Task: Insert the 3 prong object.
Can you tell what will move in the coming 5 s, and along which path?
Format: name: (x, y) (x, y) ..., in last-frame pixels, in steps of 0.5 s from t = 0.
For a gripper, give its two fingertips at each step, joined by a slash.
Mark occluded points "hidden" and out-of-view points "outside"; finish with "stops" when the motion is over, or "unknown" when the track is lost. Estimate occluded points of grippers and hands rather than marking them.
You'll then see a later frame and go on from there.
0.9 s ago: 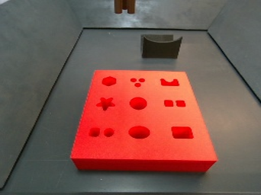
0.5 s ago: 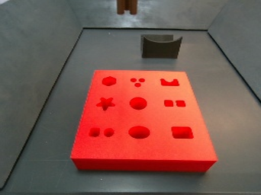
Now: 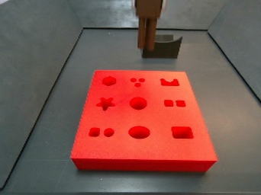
brown three-prong peg: (148, 17) (147, 21) (147, 22) (147, 23) (148, 24) (148, 25) (145, 26) (143, 27) (142, 29) (143, 34) (149, 42)
gripper: (159, 6)/(137, 5) (157, 15)/(139, 11) (154, 16)/(140, 11) (150, 18)/(142, 11) (145, 19)/(145, 12) (140, 19)/(148, 13) (136, 19)/(150, 14) (133, 19)/(152, 16) (131, 20)/(151, 20) (133, 28)/(152, 28) (140, 36)/(159, 36)

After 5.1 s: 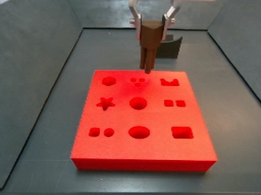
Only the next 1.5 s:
brown three-prong peg: (150, 44) (144, 55) (141, 58) (139, 59)
gripper: (140, 38)/(158, 38) (134, 49)/(152, 49) (132, 52)/(149, 52) (130, 56)/(147, 56)

